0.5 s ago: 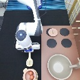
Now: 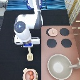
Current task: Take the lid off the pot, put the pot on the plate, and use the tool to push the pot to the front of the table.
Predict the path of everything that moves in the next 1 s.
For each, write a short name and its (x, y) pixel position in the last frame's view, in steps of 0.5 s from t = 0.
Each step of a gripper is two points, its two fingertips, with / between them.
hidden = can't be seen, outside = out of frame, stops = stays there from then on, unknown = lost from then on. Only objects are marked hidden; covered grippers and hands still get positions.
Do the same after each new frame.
cream slotted spatula: (30, 52) (30, 45) (30, 43)
gripper: (29, 45)/(31, 45) (28, 40)/(30, 40) (29, 37)/(31, 37)

